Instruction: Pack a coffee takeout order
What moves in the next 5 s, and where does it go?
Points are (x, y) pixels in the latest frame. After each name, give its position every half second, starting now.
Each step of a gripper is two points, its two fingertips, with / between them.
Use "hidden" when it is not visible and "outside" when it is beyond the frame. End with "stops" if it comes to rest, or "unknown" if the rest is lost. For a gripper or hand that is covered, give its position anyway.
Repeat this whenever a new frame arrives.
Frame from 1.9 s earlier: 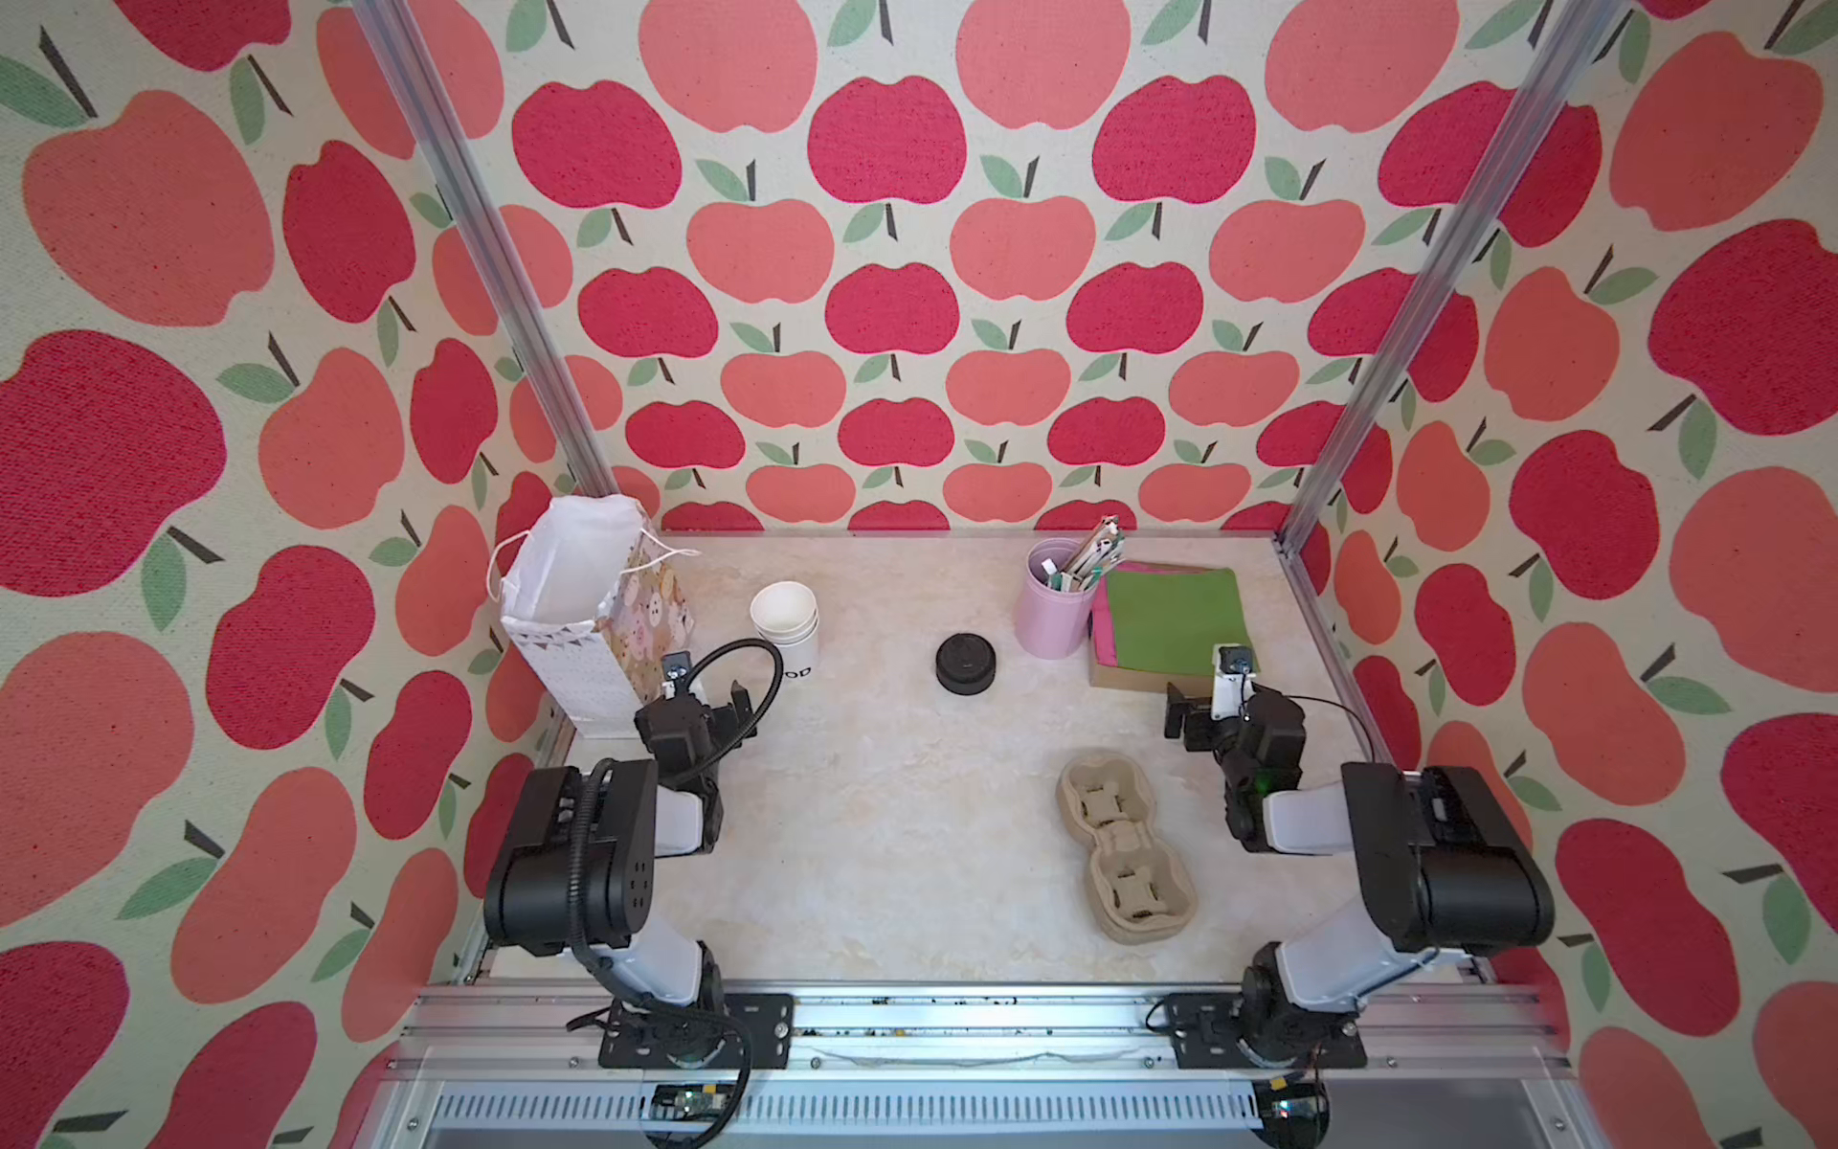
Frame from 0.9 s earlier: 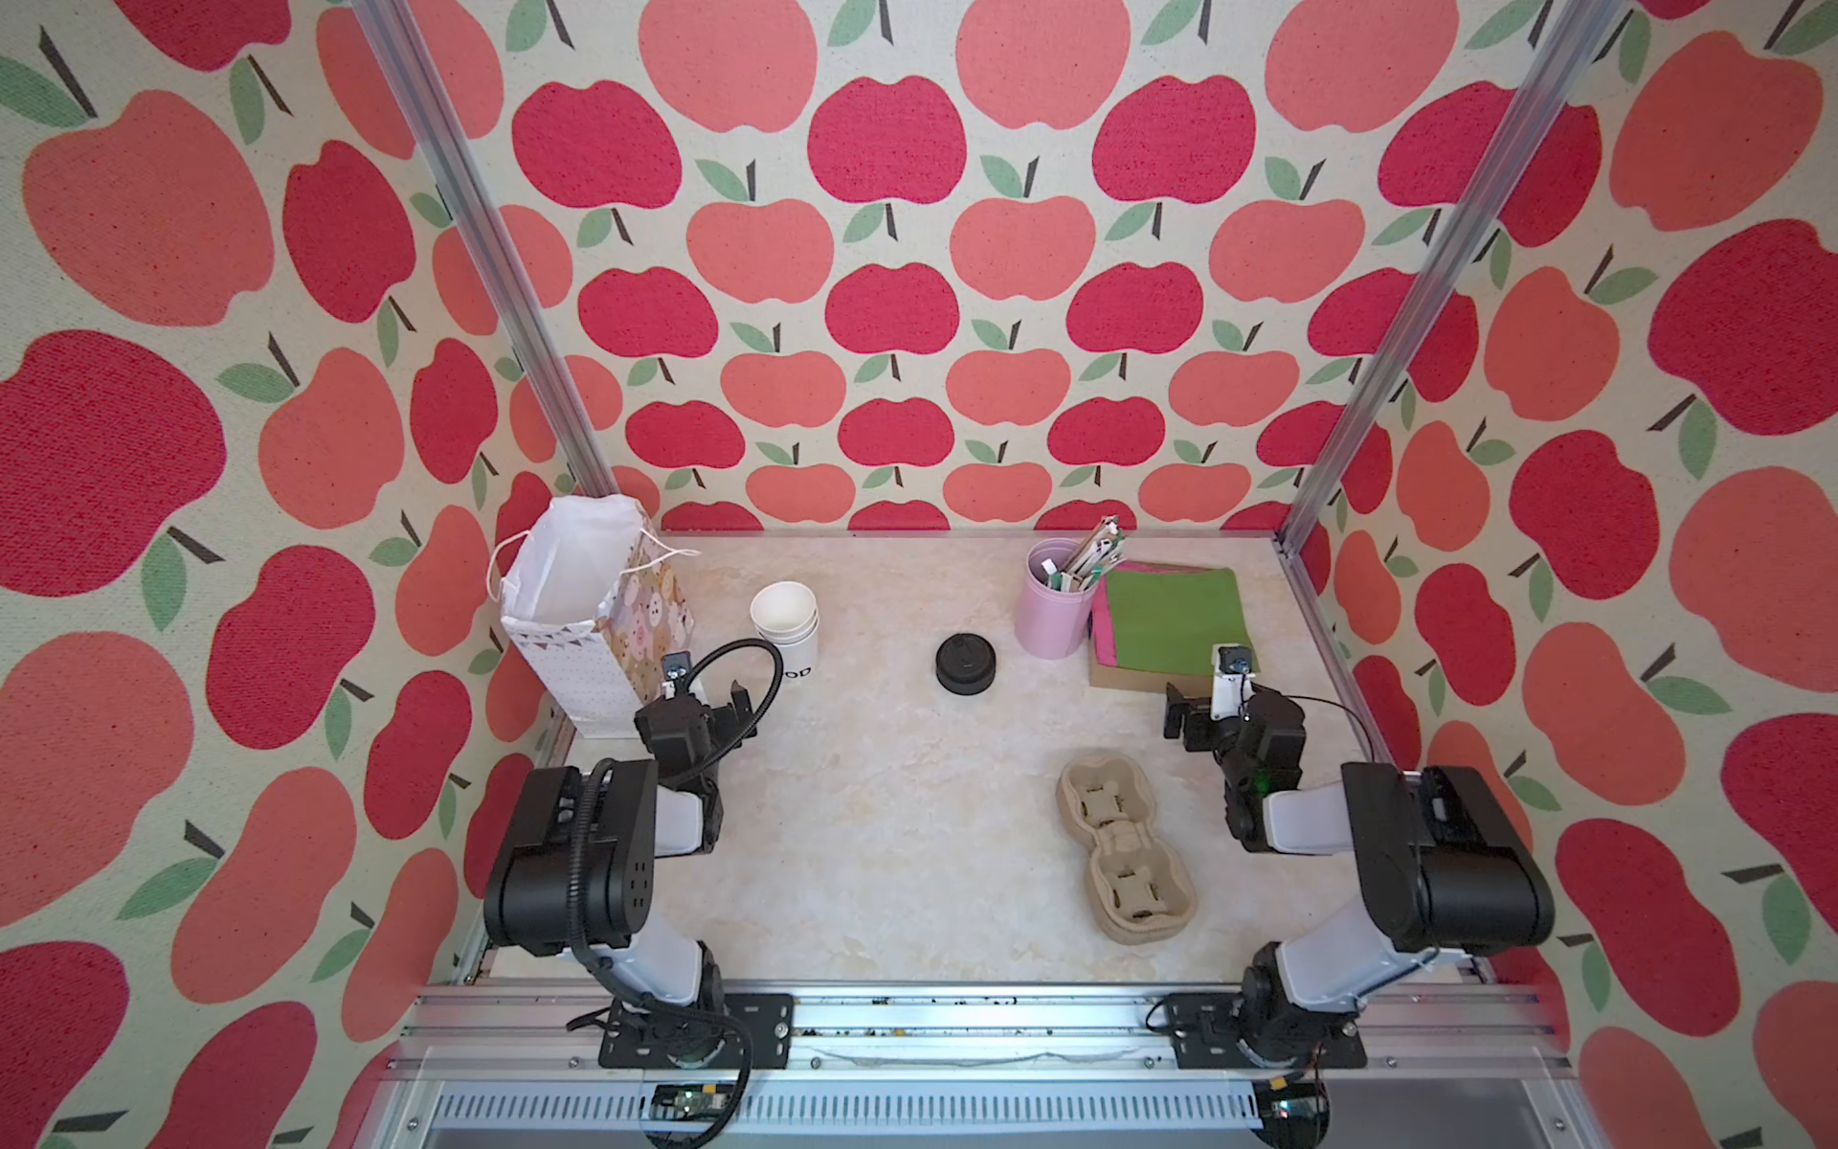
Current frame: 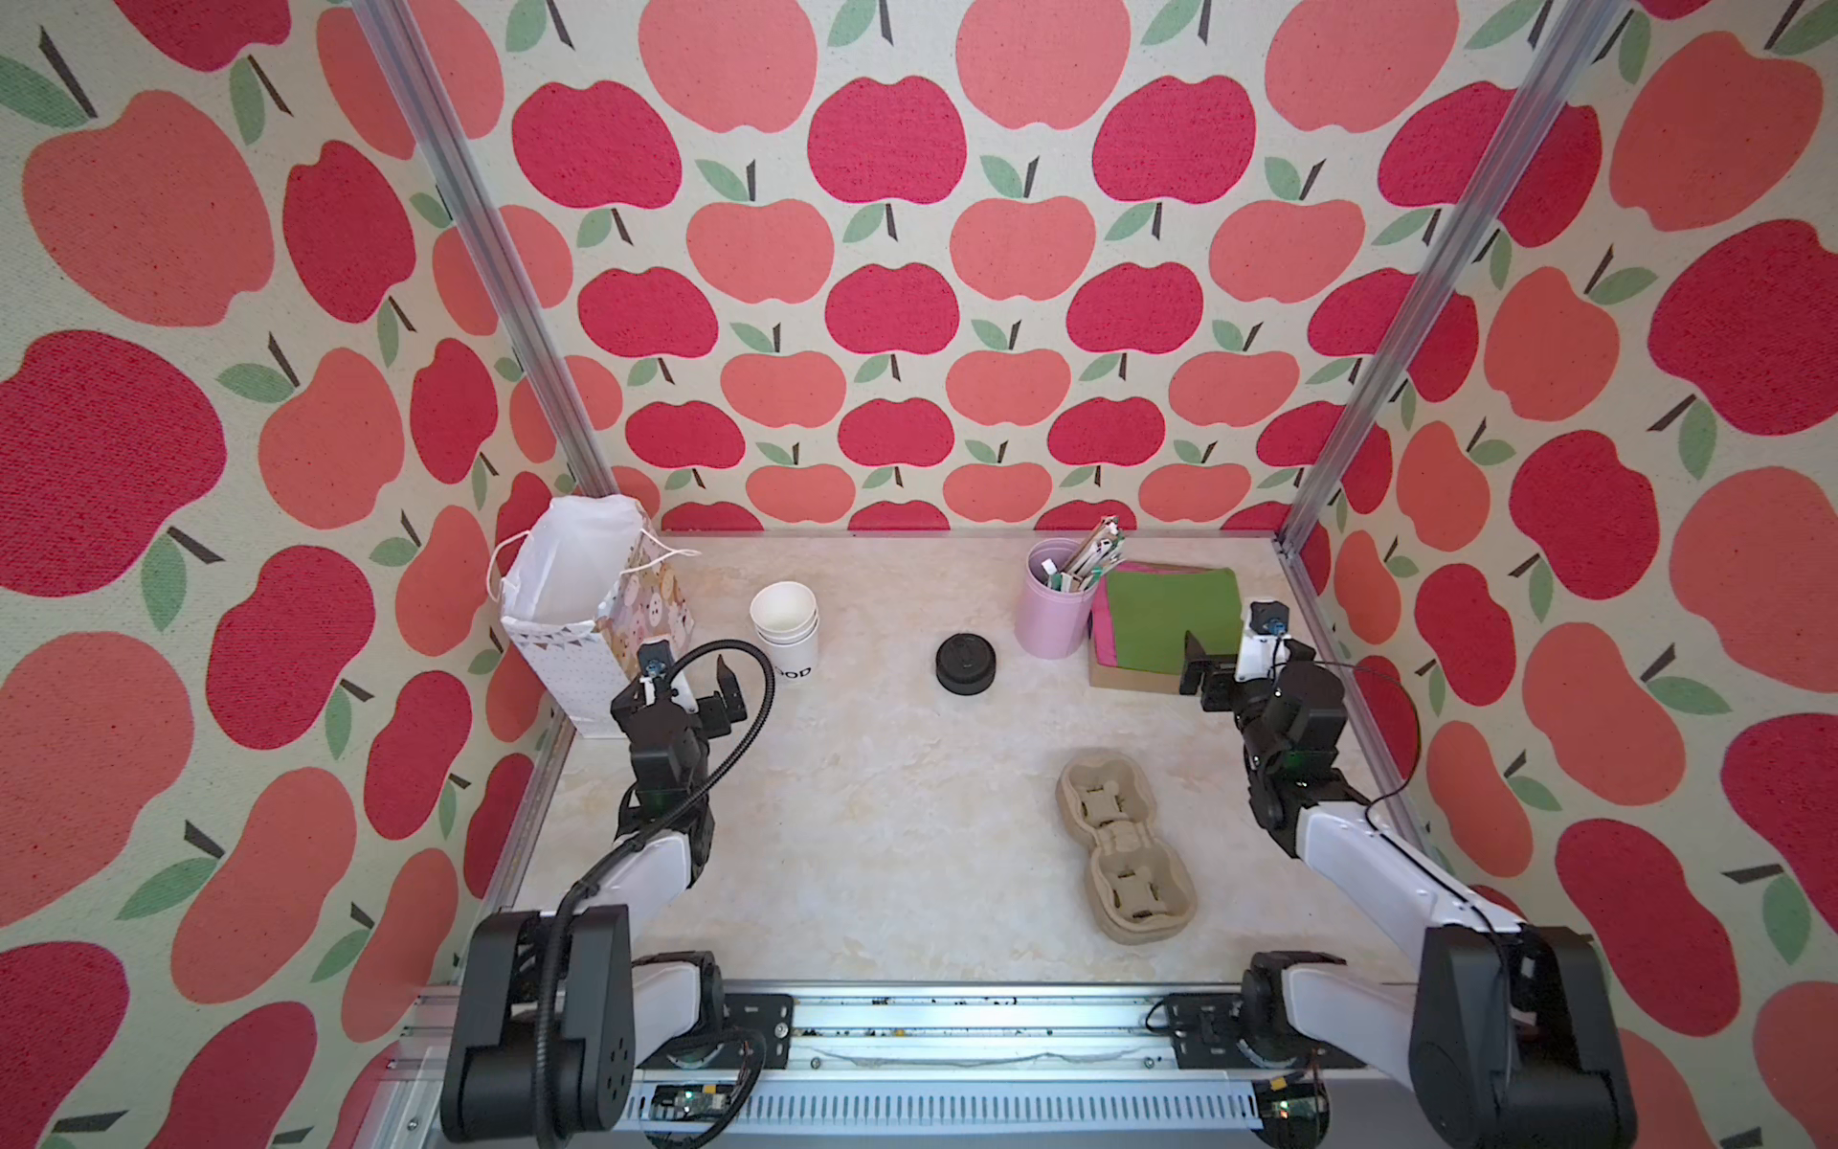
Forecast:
robot's left gripper: (645, 676)/(720, 660) (706, 609)/(787, 617) (836, 646)/(902, 680) (865, 668)/(928, 696) (809, 597)/(877, 615) (805, 617)/(845, 631) (811, 596)/(844, 611) (798, 600)/(823, 610) (802, 615)/(813, 619) stops
robot's right gripper: (1188, 635)/(1267, 632) (1185, 625)/(1263, 623) (1090, 714)/(1143, 694) (1061, 779)/(1110, 753) (1010, 741)/(1060, 712) (977, 710)/(1028, 684) (964, 713)/(1014, 689) (961, 721)/(1009, 698) (955, 726)/(1002, 704) (921, 693)/(968, 684) (856, 633)/(895, 647)

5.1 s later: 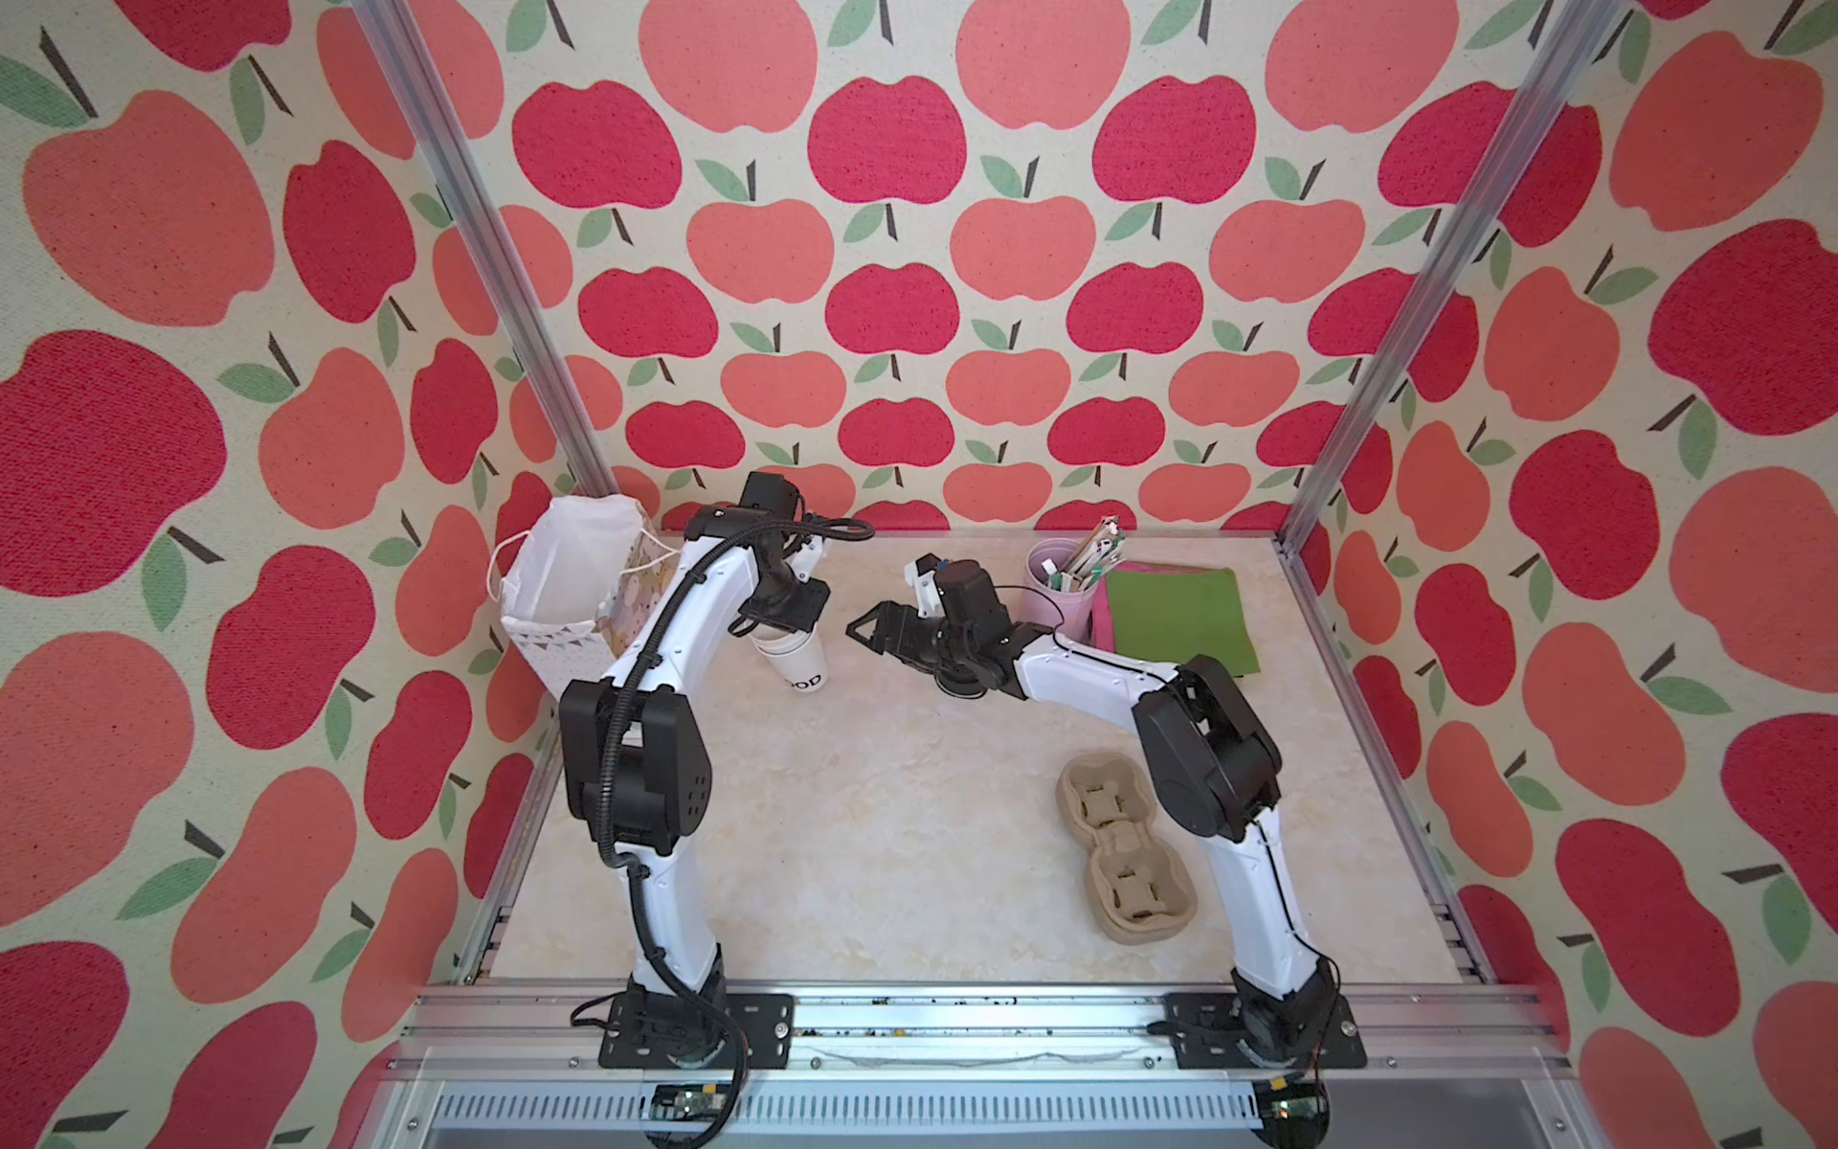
white paper cup: (793, 646) (795, 649) (795, 649) (792, 642) (784, 615) (790, 597) (813, 649) (859, 732) (897, 755) (934, 777) (942, 781)
robot's left gripper: (805, 622)/(806, 623) (809, 625)/(810, 625) (808, 625)/(810, 625) (807, 626)/(809, 626) (796, 596)/(798, 597) (807, 581)/(809, 582) (842, 620)/(844, 621) (863, 723)/(865, 724) (918, 768)/(920, 769) (953, 787)/(955, 788) (961, 769)/(987, 793)
robot's right gripper: (848, 628)/(884, 644) (823, 610)/(855, 631) (812, 614)/(843, 635) (814, 621)/(845, 642) (816, 626)/(848, 646) (815, 623)/(849, 644) (831, 578)/(866, 599) (885, 537)/(932, 548) (986, 560)/(1050, 552) (1039, 606)/(1105, 595) (1055, 622)/(1120, 609)

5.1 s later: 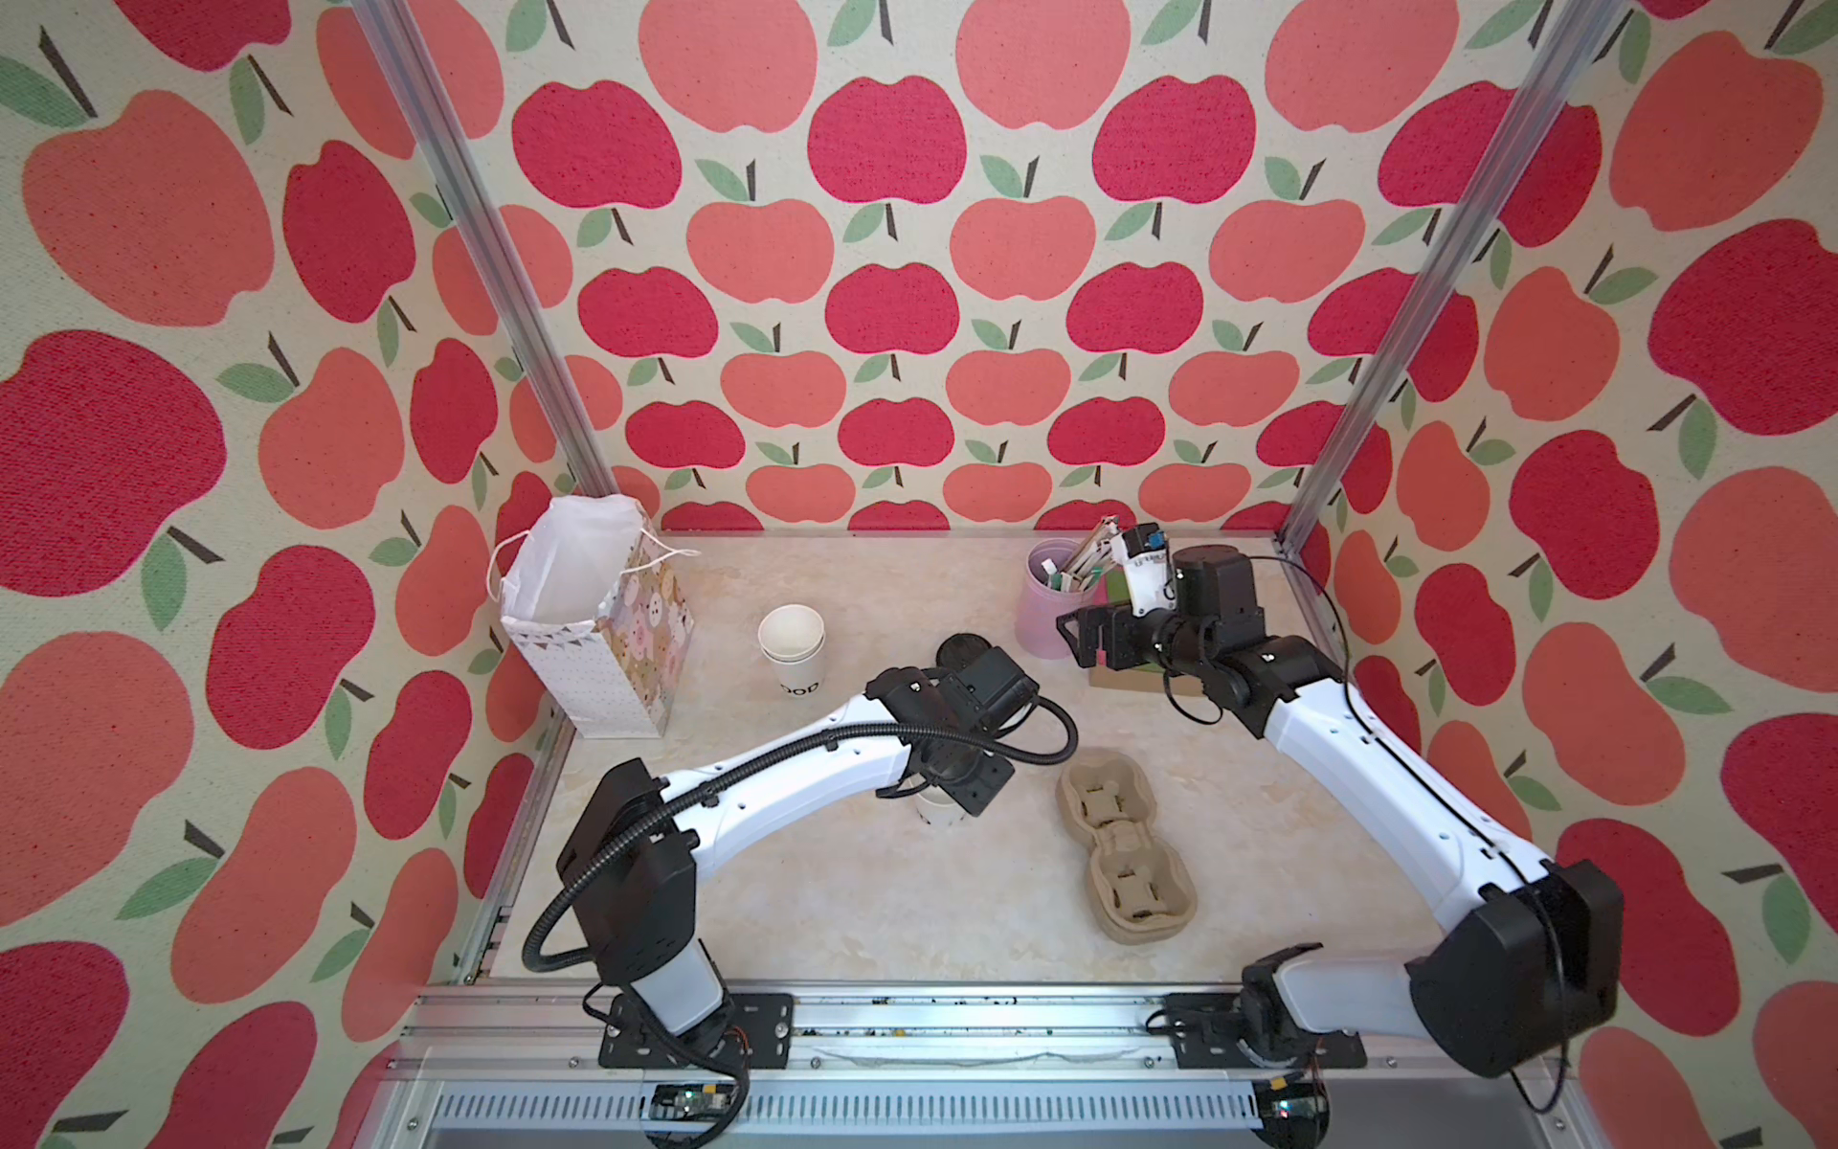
black cup lid: (965, 661) (965, 661) (965, 661) (965, 661) (965, 661) (965, 661) (965, 661) (965, 661) (964, 638) (960, 613) (953, 651)
robot's left gripper: (960, 763)/(991, 791) (889, 686)/(957, 727) (844, 684)/(918, 718) (849, 689)/(921, 720) (855, 692)/(926, 723) (855, 696)/(926, 725) (854, 698)/(925, 727) (854, 698)/(925, 726) (854, 696)/(926, 724) (822, 684)/(896, 705) (790, 691)/(862, 695)
robot's right gripper: (1059, 622)/(1123, 610) (1019, 636)/(1078, 609) (962, 651)/(1017, 612) (951, 668)/(998, 636) (946, 664)/(989, 634) (946, 670)/(985, 643) (947, 669)/(983, 644) (949, 667)/(984, 642) (951, 652)/(987, 627) (946, 614)/(986, 587) (939, 666)/(975, 631)

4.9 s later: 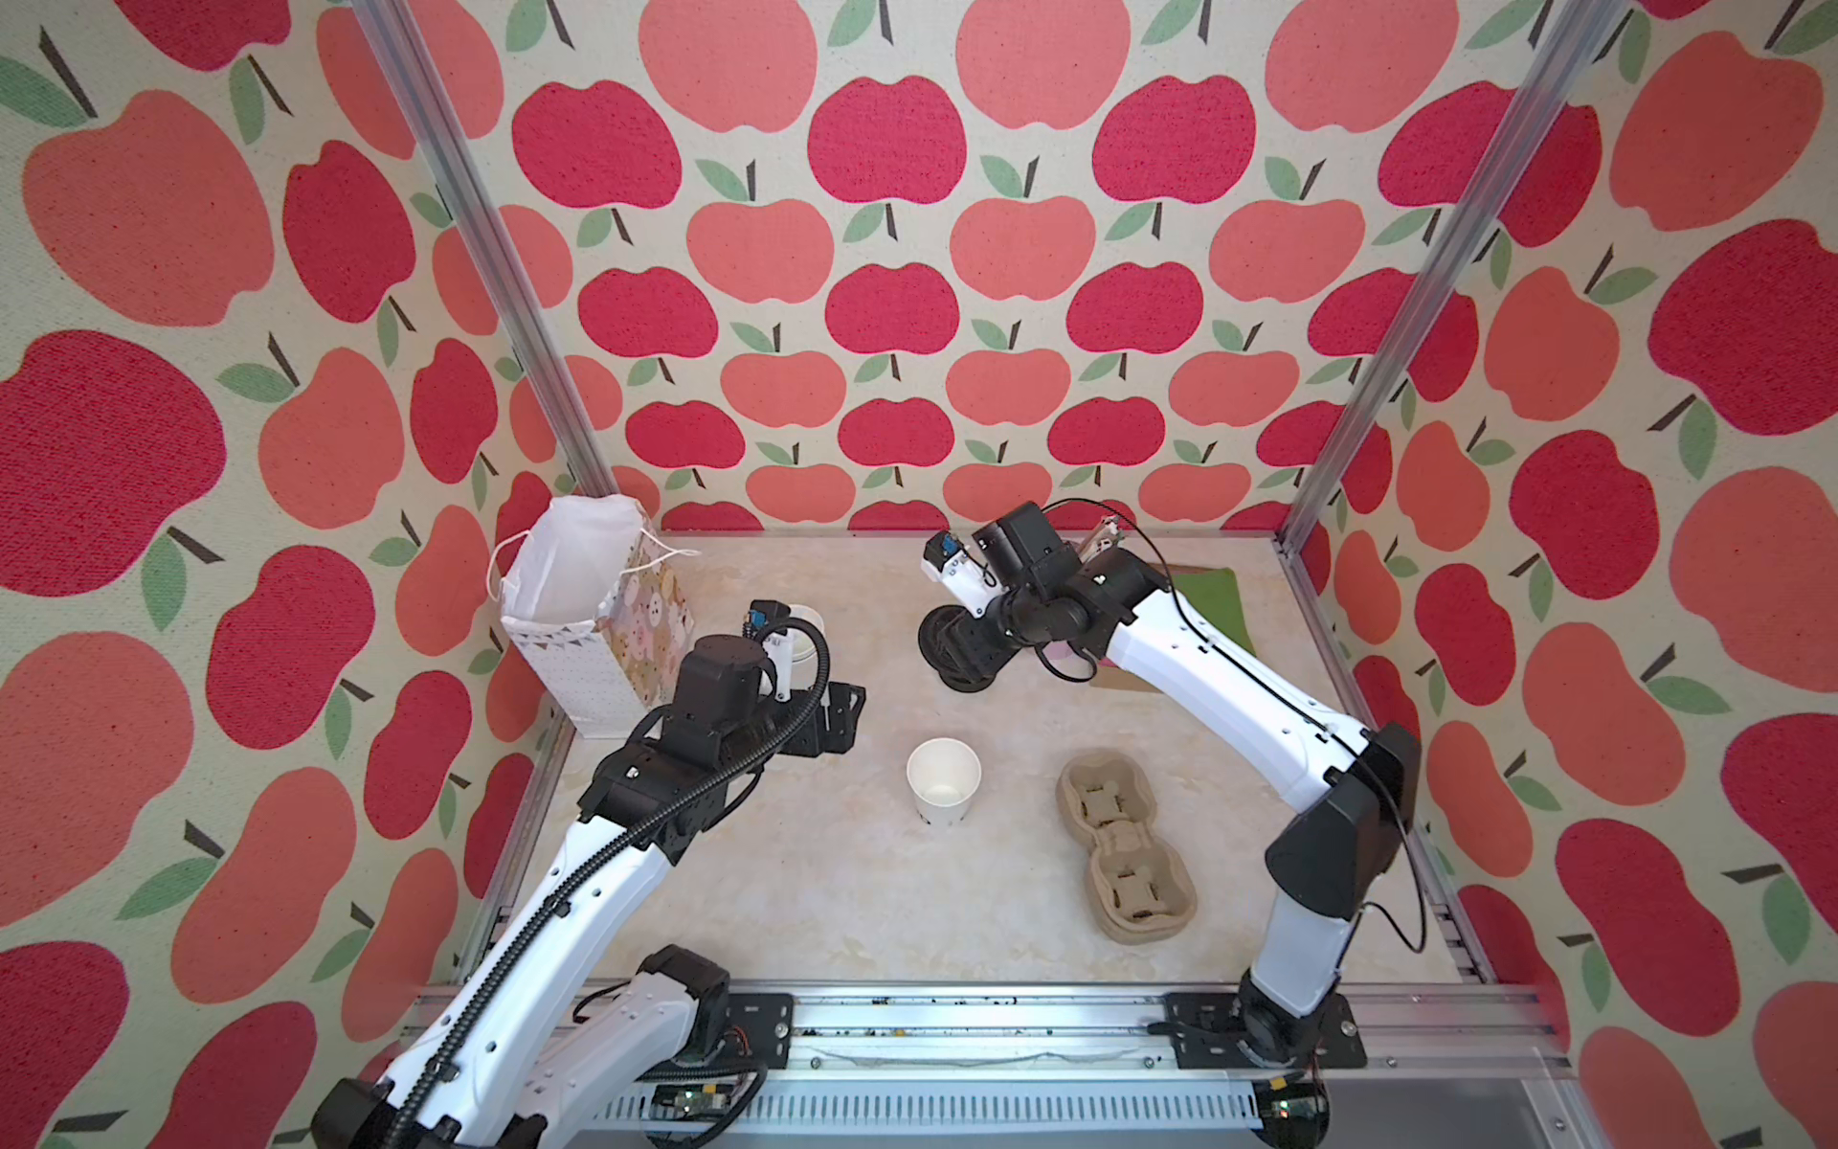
black cup lid: (954, 641) (951, 720) (946, 754) (942, 761) (942, 767) stops
robot's left gripper: (790, 688)/(863, 694) (805, 701)/(869, 699) (813, 710)/(872, 707) (813, 711)/(873, 707) (812, 714)/(873, 709) (812, 718)/(873, 713) (813, 719)/(874, 714) (816, 717)/(877, 712) (819, 719)/(878, 714) (829, 741)/(875, 734) (863, 757)/(892, 751)
robot's right gripper: (940, 656)/(977, 622) (941, 743)/(971, 703) (941, 777)/(970, 735) (937, 778)/(965, 736) (935, 787)/(963, 744) (936, 789)/(963, 747) stops

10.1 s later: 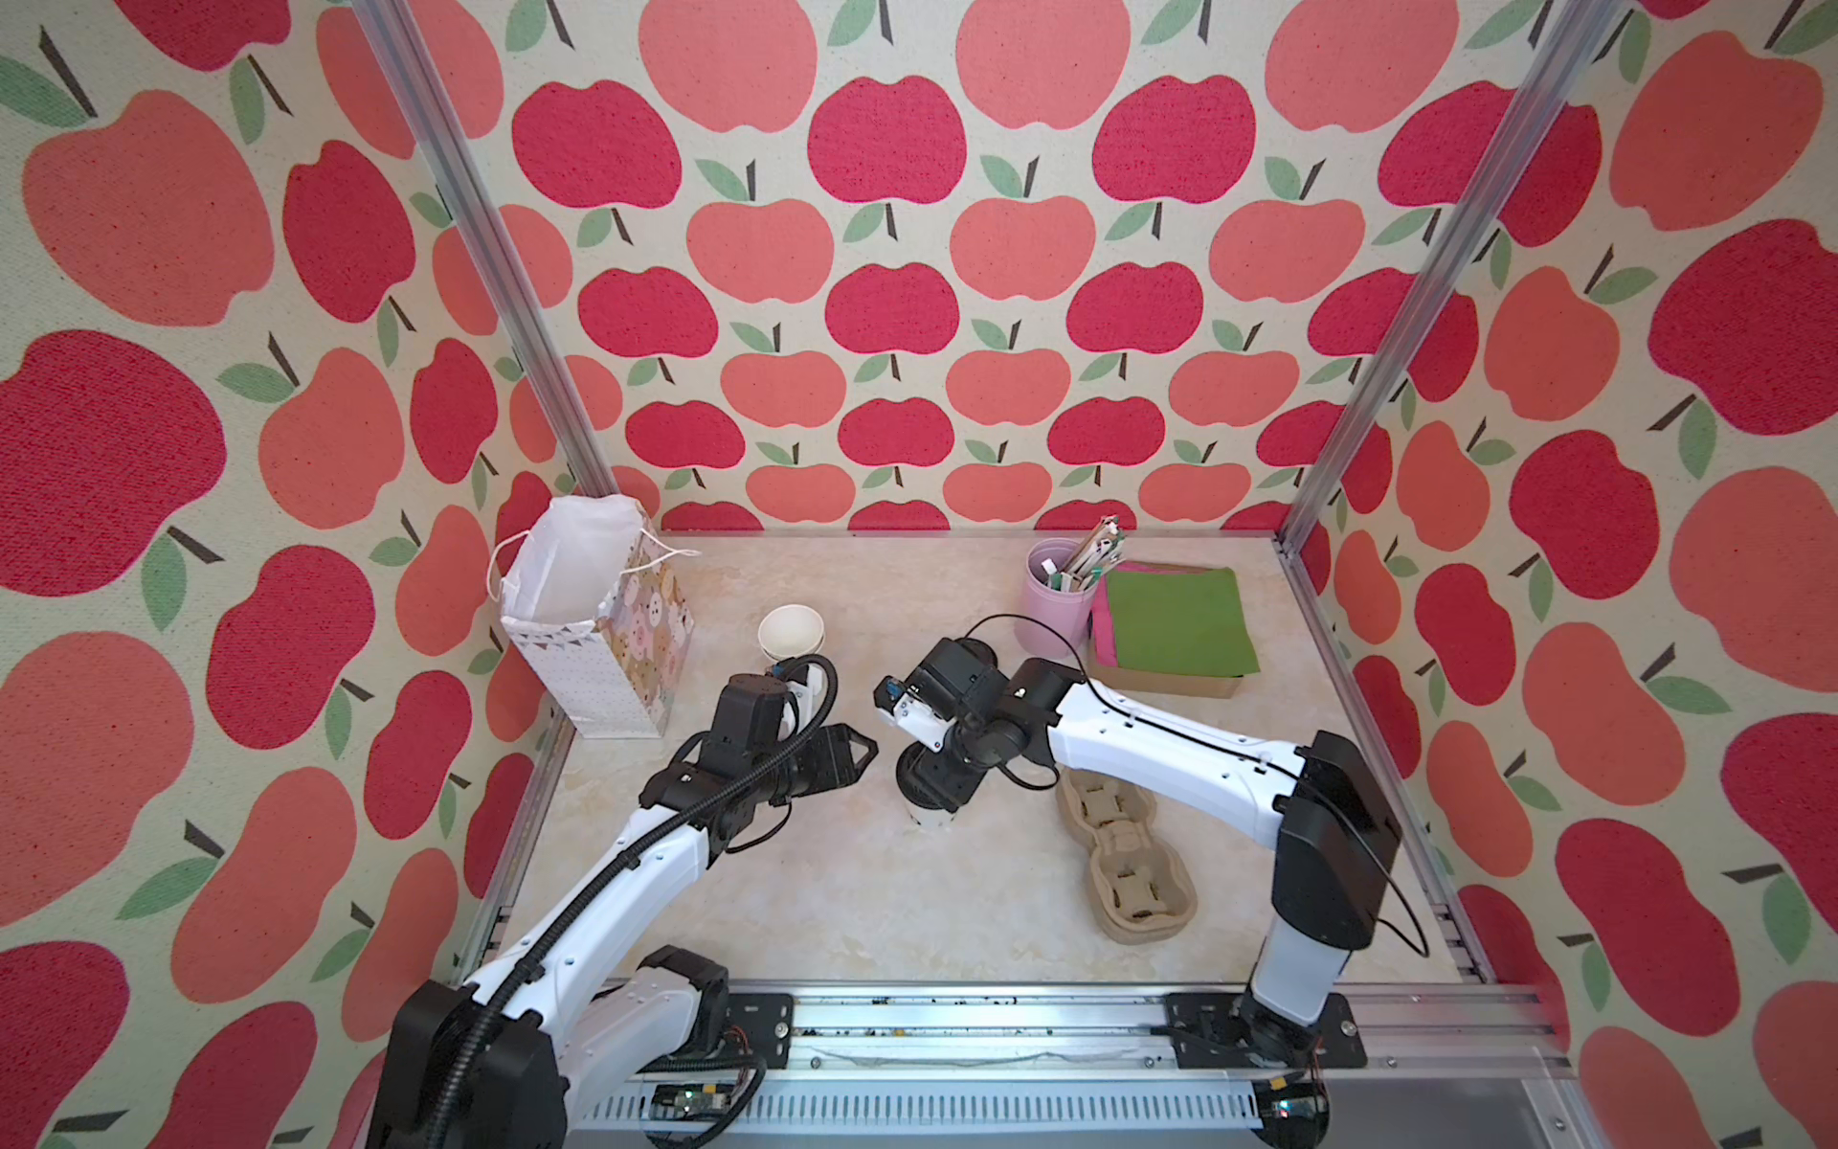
white paper cup: (930, 787) (940, 774) (977, 736) (1030, 702) (1051, 692) stops
black cup lid: (928, 776) (940, 759) (977, 722) (1031, 687) (1054, 678) stops
robot's left gripper: (846, 755)/(875, 748) (845, 757)/(874, 750) (844, 758)/(874, 750) (843, 758)/(873, 750) (843, 760)/(874, 752) (843, 761)/(874, 752) (843, 761)/(874, 752) (843, 761)/(874, 752) (842, 760)/(874, 751) (841, 760)/(874, 751) (819, 699)/(861, 697)
robot's right gripper: (924, 800)/(952, 758) (934, 778)/(962, 738) (971, 736)/(1001, 703) (1025, 699)/(1060, 674) (1045, 691)/(1081, 667) (1044, 690)/(1081, 666) (1047, 691)/(1087, 665) (1049, 694)/(1091, 667) (1052, 694)/(1096, 668) (1052, 693)/(1097, 665) (1039, 671)/(1092, 637)

